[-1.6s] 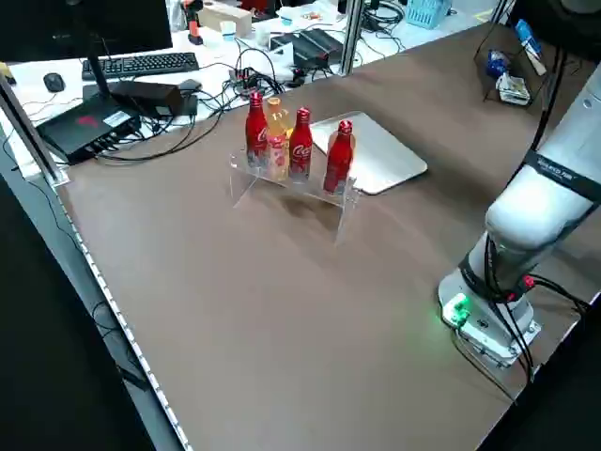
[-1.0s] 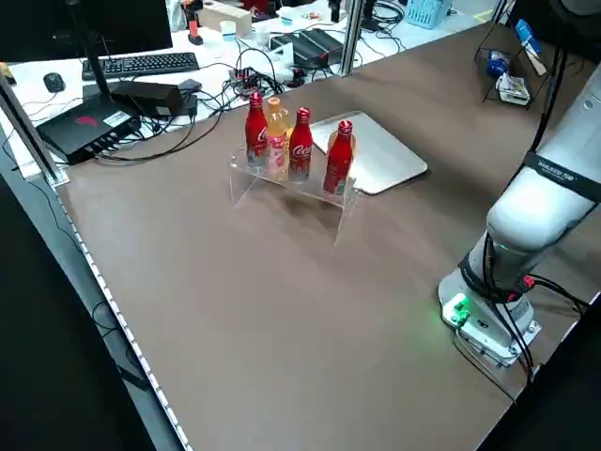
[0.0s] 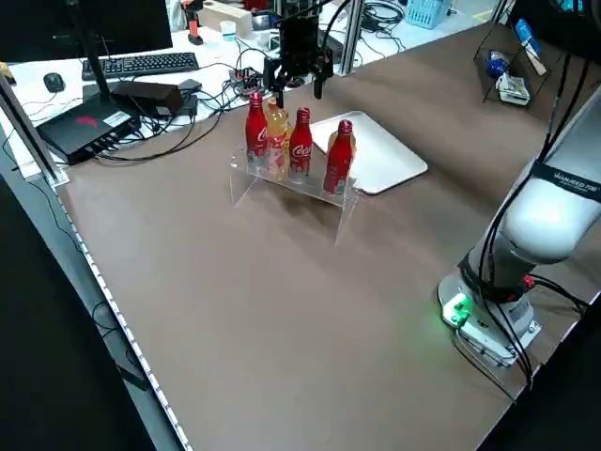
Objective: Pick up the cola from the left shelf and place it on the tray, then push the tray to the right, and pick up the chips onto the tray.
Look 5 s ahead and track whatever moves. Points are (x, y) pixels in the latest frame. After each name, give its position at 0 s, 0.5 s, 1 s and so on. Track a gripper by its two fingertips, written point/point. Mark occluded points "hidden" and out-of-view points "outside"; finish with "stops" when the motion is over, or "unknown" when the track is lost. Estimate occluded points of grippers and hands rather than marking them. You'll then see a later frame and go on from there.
red cola bottle: (300, 148) (300, 148) (300, 147) (298, 145) (314, 134) (335, 121) (355, 108) (361, 113) (365, 120) (368, 127) (368, 127)
left gripper: (280, 107)/(318, 98) (287, 117)/(316, 111) (293, 126)/(313, 122) (295, 125)/(310, 121) (313, 113)/(326, 111) (336, 98)/(346, 98) (358, 83)/(365, 84) (353, 88)/(365, 86) (344, 96)/(361, 90) (336, 105)/(356, 96) (331, 132)/(344, 125)

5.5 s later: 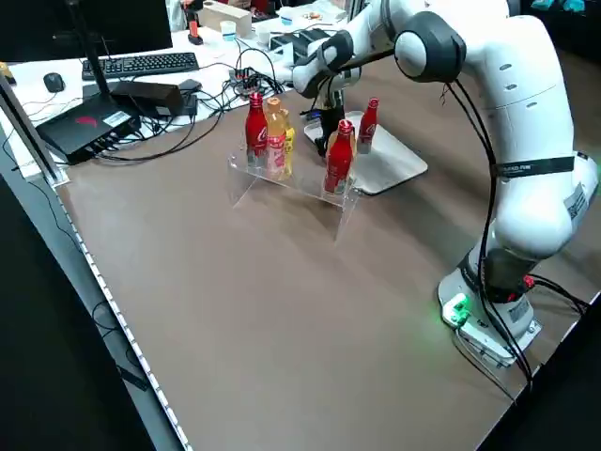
red cola bottle: (368, 127) (370, 124) (375, 121) (399, 115) (422, 110) (441, 106) stops
white rectangular tray: (365, 152) (368, 149) (373, 145) (396, 139) (419, 133) (438, 129) stops
teal chips packet: (542, 4) (537, 3) (529, 5) (507, 32) (484, 58) (465, 82) (460, 96) (455, 111) (454, 116) stops
left gripper: (326, 160)/(332, 157) (333, 151)/(339, 149) (341, 142)/(347, 140) (356, 129)/(365, 124) (370, 116)/(383, 108) (382, 99)/(397, 89) (384, 62)/(394, 55) (386, 25)/(391, 21) (380, 17)/(384, 13) (369, 16)/(380, 12) (357, 16)/(377, 11)
right gripper: outside outside outside outside outside (467, 74)/(472, 78) (457, 79)/(464, 86) (447, 84)/(457, 93) (451, 78)/(459, 85) outside outside

